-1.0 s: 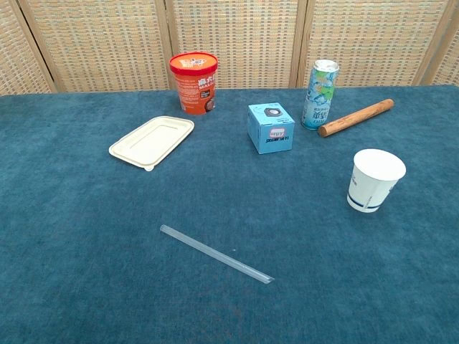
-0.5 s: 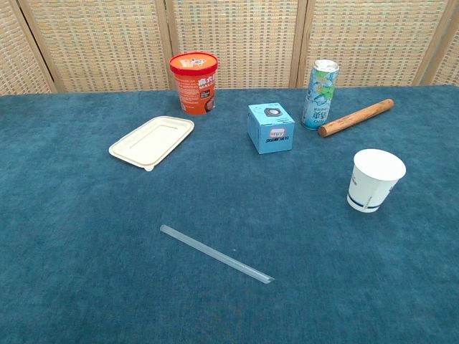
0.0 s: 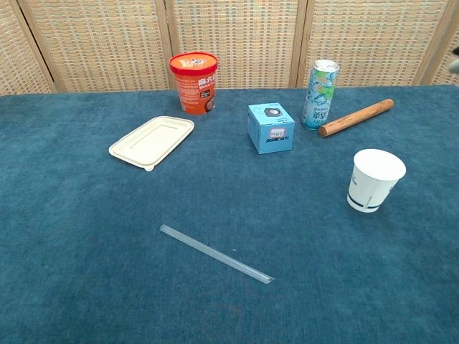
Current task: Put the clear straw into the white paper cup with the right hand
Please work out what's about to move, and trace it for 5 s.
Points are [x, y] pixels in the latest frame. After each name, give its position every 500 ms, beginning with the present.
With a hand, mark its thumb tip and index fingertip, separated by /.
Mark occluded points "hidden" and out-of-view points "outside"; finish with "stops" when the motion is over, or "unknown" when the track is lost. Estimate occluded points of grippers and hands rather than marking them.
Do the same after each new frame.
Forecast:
clear plastic straw: [217, 254] [217, 254] [217, 254] [218, 252] [221, 247] [222, 244] stops
right robot hand: [458, 125]/[449, 68] [354, 191]/[269, 160] [294, 239]/[222, 242] [275, 262]/[219, 274] [285, 250]/[254, 256] [310, 225]/[248, 224] [275, 211]/[215, 173] [213, 242]/[169, 189] [187, 237]/[182, 221] [188, 246]/[185, 233] [191, 250]/[188, 238]

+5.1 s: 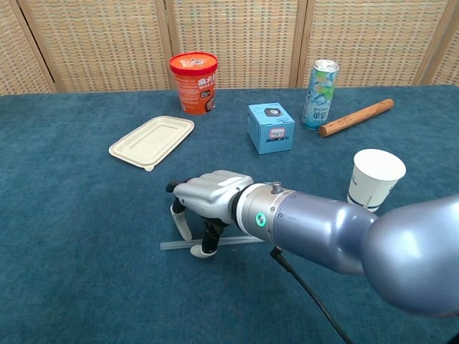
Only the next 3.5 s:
clear plastic straw: [222, 242] [217, 226] [217, 164] [280, 63] [338, 82] [355, 115] [356, 137] [357, 154]
right robot hand: [191, 250]/[189, 239] [189, 238]/[187, 232] [186, 168]/[183, 164] [258, 45]/[254, 43] [323, 59]/[318, 58] [340, 91]/[335, 90] [351, 110]/[342, 86] [371, 122]/[355, 61]

